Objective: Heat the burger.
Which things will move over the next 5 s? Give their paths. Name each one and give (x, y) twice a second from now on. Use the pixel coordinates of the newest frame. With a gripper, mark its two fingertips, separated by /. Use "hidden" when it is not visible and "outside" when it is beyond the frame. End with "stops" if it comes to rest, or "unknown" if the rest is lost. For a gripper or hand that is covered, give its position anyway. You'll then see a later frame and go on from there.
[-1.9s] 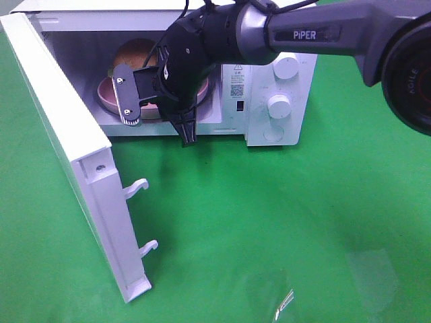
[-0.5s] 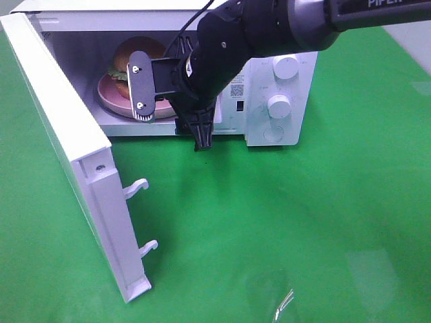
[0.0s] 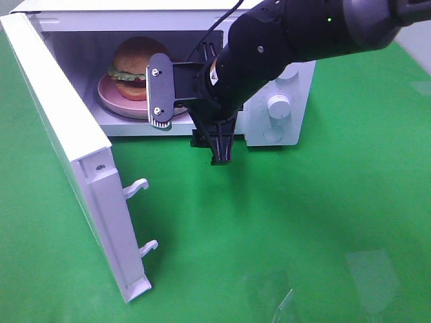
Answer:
right gripper: (203, 83)/(197, 140) (229, 103)/(219, 164) (276, 117)/(272, 171) (323, 132)/(325, 178) (384, 122)/(384, 162) outside outside outside outside outside outside

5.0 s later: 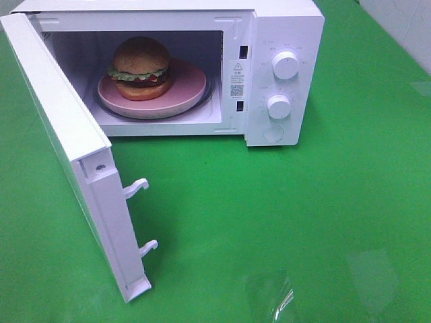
white microwave door: (75, 149) (75, 149) (75, 149) (75, 149) (75, 149) (75, 149) (75, 149) (75, 149) (92, 141) (119, 124) (135, 105)
left gripper: outside outside outside outside outside outside outside (18, 112)/(26, 145) (47, 112)/(53, 146) (81, 104)/(86, 137) (117, 90)/(124, 121)

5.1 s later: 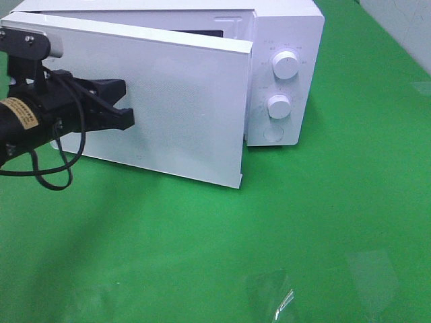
white microwave door: (138, 102) (139, 89) (139, 85) stops
left gripper: (124, 87)/(132, 118) (162, 72)/(177, 98) (201, 66)/(217, 93) (215, 71)/(231, 96) (222, 92)/(236, 113) (211, 120)/(215, 146) (175, 143)/(175, 183) outside outside outside outside

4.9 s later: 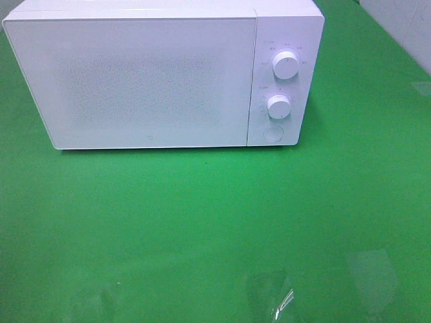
right gripper: outside outside outside outside outside outside outside outside (423, 116)/(430, 110) (402, 108)/(420, 106) (356, 114)/(383, 117)

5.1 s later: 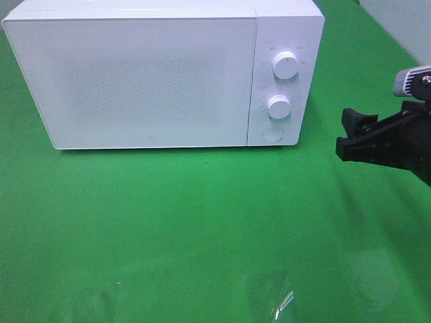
right gripper: (346, 116)/(374, 120) (308, 121)/(341, 125) (278, 116)/(315, 117) (264, 108)/(301, 109) (257, 105)/(297, 106) (254, 105)/(297, 106) (253, 110)/(294, 110) (250, 113)/(290, 112) (254, 107)/(291, 107) (262, 104)/(291, 107) (266, 102)/(289, 111)

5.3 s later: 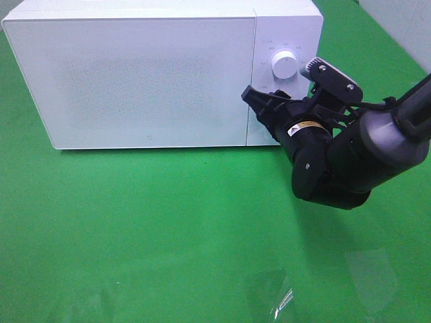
right gripper: (269, 100)/(288, 113) (273, 98)/(283, 115) (277, 97)/(278, 117) (278, 96)/(277, 118) (272, 94)/(277, 123) (264, 66)/(269, 111) (248, 56)/(267, 103) (234, 91)/(260, 91) outside outside outside

